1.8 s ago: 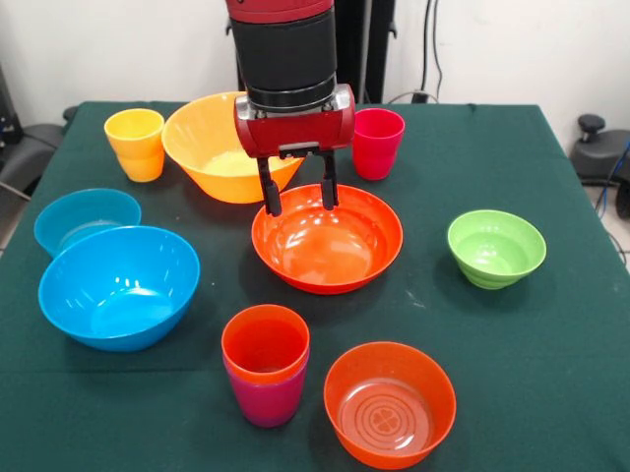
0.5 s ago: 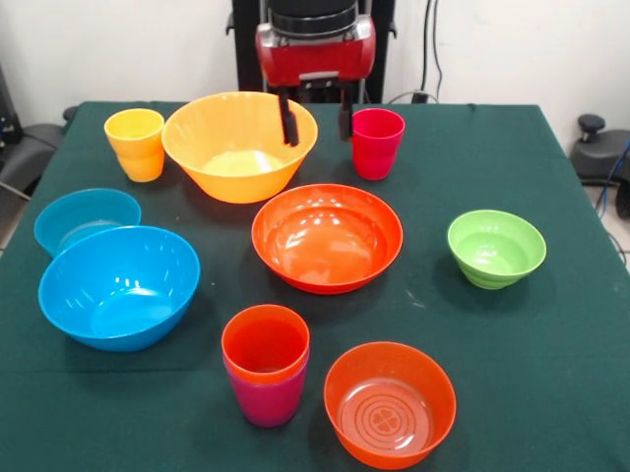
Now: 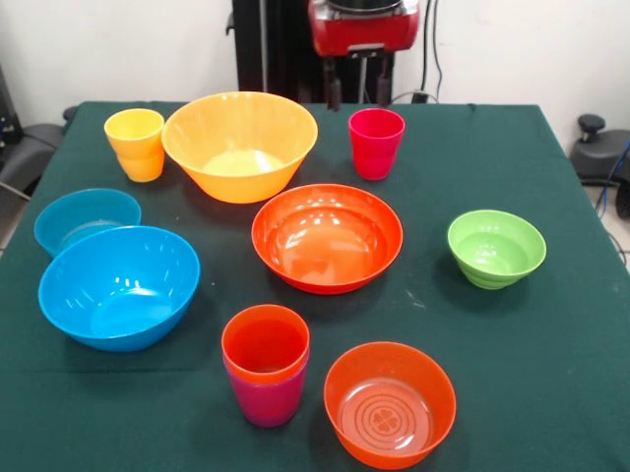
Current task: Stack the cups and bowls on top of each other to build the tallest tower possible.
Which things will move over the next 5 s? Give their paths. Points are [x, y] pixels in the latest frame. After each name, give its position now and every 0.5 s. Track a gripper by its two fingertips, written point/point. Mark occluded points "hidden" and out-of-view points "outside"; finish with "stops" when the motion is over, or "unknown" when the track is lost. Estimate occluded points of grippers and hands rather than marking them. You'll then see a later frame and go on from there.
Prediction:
pink cup: [376, 144] [376, 144] [376, 144] [376, 144] [375, 143] [374, 142] [373, 142] [361, 140] [351, 138] stops
gripper: [382, 106]/[345, 109] [409, 98]/[374, 99] [409, 110]/[375, 110] [404, 123]/[372, 123] [403, 132]/[373, 132] [402, 142]/[373, 141] [404, 145]/[375, 144] [395, 146]/[369, 144] [375, 144]/[375, 144] [374, 143]/[374, 143] [379, 146]/[379, 146]

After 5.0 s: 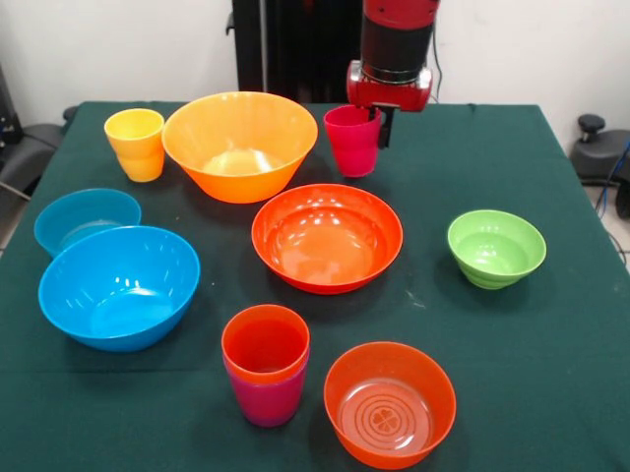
pink cup: [352, 141] [351, 147] [346, 147] [319, 154] [289, 196] [286, 222] [281, 243] [275, 248] [283, 260] [282, 267] [252, 278]
gripper: [379, 147]/[379, 147] [379, 156]/[379, 156] [375, 157]/[375, 157] [351, 166]/[351, 166] [322, 212]/[322, 212] [316, 251]/[316, 251] [318, 257]/[318, 257] [311, 264]/[311, 264] [321, 277]/[321, 277] [324, 282]/[324, 282] [294, 296]/[294, 296]

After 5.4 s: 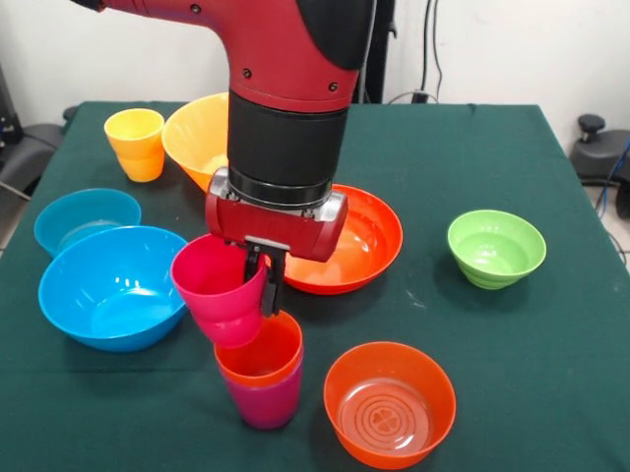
pink cup: [222, 289] [224, 295] [227, 298] [228, 299] [234, 300] [255, 304] [273, 311] [270, 309] [272, 309] [265, 314] [258, 315]
gripper: [262, 315]/[262, 315] [269, 320]/[269, 320] [275, 322]/[275, 322] [274, 322]/[274, 322] [279, 322]/[279, 322] [306, 326]/[306, 326] [322, 330]/[322, 330] [316, 328]/[316, 328] [319, 327]/[319, 327] [306, 334]/[306, 334] [301, 334]/[301, 334]

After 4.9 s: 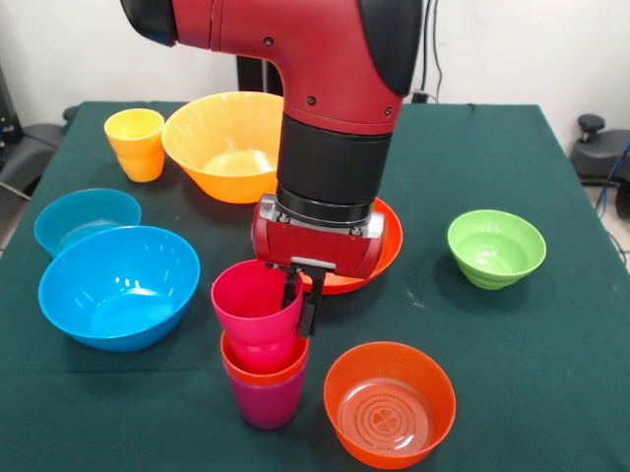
pink cup: [258, 316] [259, 315] [261, 322] [263, 336] [265, 346] stops
gripper: [301, 334]/[301, 334] [303, 334]/[303, 334] [303, 336]/[303, 336] [300, 340]/[300, 340] [315, 343]/[269, 335] [315, 343]/[270, 335] [317, 330]/[270, 322] [316, 286]/[266, 276] [297, 219]/[249, 209] [263, 165]/[223, 156] [203, 117]/[170, 107]

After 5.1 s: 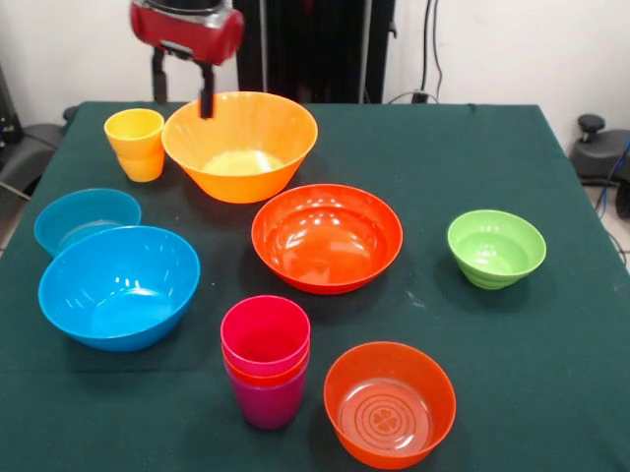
yellow cup: [136, 145] [136, 145] [136, 145] [136, 145] [136, 145] [136, 145] [136, 145] [135, 144] [130, 141] [117, 137] [109, 136]
large yellow bowl: [239, 147] [239, 147] [239, 147] [239, 147] [239, 147] [239, 147] [239, 147] [237, 147] [226, 151] [206, 152] [199, 153]
gripper: [205, 118]/[172, 108] [163, 105]/[136, 94] [178, 121]/[151, 111] [194, 137]/[167, 129] [192, 137]/[165, 129] [167, 130]/[142, 121] [163, 130]/[138, 121] [166, 143]/[141, 135] [159, 140]/[135, 131] [140, 134]/[117, 125] [130, 131]/[108, 121]

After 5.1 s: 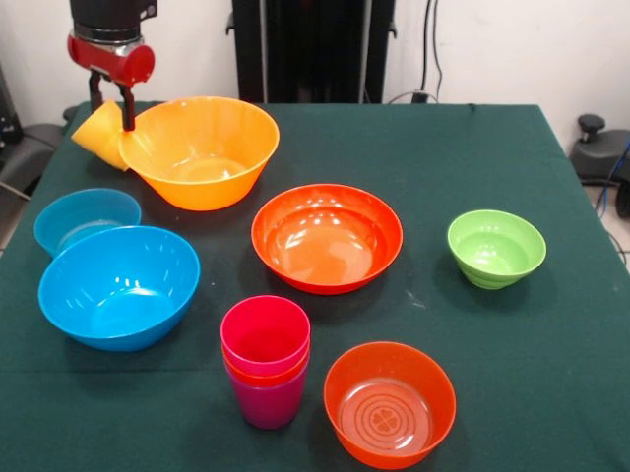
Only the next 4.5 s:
yellow cup: [107, 136] [106, 137] [103, 141] [102, 148] [102, 152] [99, 161] [93, 173] [87, 173] stops
gripper: [128, 130]/[106, 121] [129, 131]/[106, 121] [128, 138]/[105, 128] [127, 145]/[104, 136] [134, 148]/[110, 140] [140, 151]/[115, 143] [131, 150]/[107, 141] [110, 144]/[88, 134] [96, 157]/[74, 145] [88, 180]/[67, 167]

